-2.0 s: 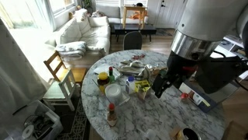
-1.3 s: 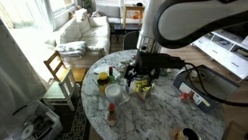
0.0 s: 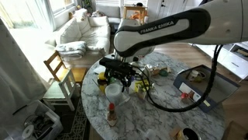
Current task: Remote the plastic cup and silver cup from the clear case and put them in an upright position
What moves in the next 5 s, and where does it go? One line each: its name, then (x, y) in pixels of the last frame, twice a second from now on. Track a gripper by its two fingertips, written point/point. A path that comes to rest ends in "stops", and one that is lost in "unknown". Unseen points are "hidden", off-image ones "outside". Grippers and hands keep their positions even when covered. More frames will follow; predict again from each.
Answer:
translucent plastic cup: (114, 94) (114, 94) (113, 93) (111, 91) (111, 91) (112, 92) (112, 92) (112, 92) (111, 91) (110, 88) (110, 83)
gripper: (123, 91)/(109, 85) (121, 92)/(108, 86) (119, 90)/(108, 85) (116, 86)/(112, 84) (118, 86)/(113, 84) (124, 83)/(114, 76) (122, 89)/(112, 81) (118, 92)/(110, 84) (116, 91)/(109, 84) (116, 88)/(109, 81) (115, 81)/(108, 73)

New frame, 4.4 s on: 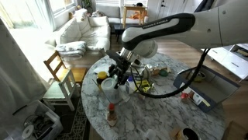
translucent plastic cup: (110, 89) (110, 84) (114, 80) (134, 84) (162, 93) (162, 96) (161, 98) (161, 101) (160, 111) stops
gripper: (116, 89)/(109, 82) (116, 82)/(109, 75) (119, 77)/(109, 69) (144, 78)/(127, 71) (172, 88)/(153, 84) (177, 97)/(162, 93) (163, 99)/(152, 92) (165, 102)/(153, 94) (169, 99)/(156, 90) (179, 100)/(165, 90) (179, 101)/(164, 91)

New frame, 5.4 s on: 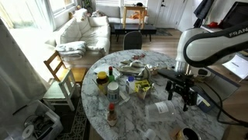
translucent plastic cup: (160, 111) (160, 111) (159, 110) (161, 109) (164, 108) (167, 106) (170, 101) (171, 98) (168, 98) (162, 97) (161, 98)
gripper: (185, 110)/(170, 100) (187, 116)/(175, 106) (175, 114)/(169, 104) (170, 114)/(167, 108) (172, 110)/(172, 110) (186, 106)/(186, 105) (188, 94)/(187, 94) (181, 92)/(181, 91) (177, 91)/(176, 91) (171, 90)/(170, 89) (169, 90)/(167, 90)

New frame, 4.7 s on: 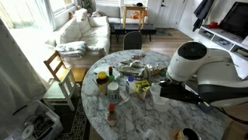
translucent plastic cup: (160, 97) (162, 98) (164, 98) stops
silver cup with label: (113, 93) (113, 93) (113, 93) (113, 93) (113, 93) (113, 93) (113, 93) (113, 93) (113, 93) (113, 91) (115, 82)
gripper: (168, 90)/(168, 90) (171, 91)/(166, 91) (177, 90)/(163, 90) (175, 77)/(158, 76) (153, 75)/(136, 70) (134, 83)/(119, 77) (126, 86)/(113, 78) (122, 88)/(111, 81) (120, 91)/(111, 83) (119, 88)/(111, 82) (123, 77)/(114, 71)

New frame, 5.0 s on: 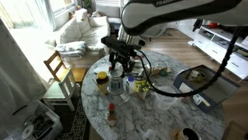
silver cup with label: (115, 82) (147, 75) (167, 75) (178, 76) (178, 75) (181, 80) (176, 86) (168, 85) (160, 84) stops
gripper: (123, 77)/(114, 71) (155, 66)/(141, 62) (186, 67)/(171, 64) (181, 69)/(170, 63) (182, 69)/(173, 62) (185, 73)/(179, 68) (177, 84)/(175, 80) (171, 85)/(172, 82) (167, 80)/(170, 76) (170, 77)/(171, 71) (182, 83)/(176, 76)

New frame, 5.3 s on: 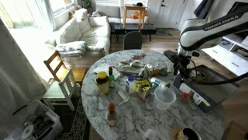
silver cup with label: (160, 84) (160, 84) (160, 84) (158, 83) (155, 82) (153, 82) (153, 82) (153, 82) (152, 82) (151, 82) (155, 81)
gripper: (182, 83)/(176, 76) (180, 85)/(171, 78) (176, 86)/(166, 79) (169, 86)/(160, 78) (165, 83)/(162, 80) (167, 77)/(167, 77) (166, 79)/(162, 75) (165, 86)/(158, 77) (161, 85)/(156, 78) (160, 81)/(159, 79) (164, 75)/(163, 74)

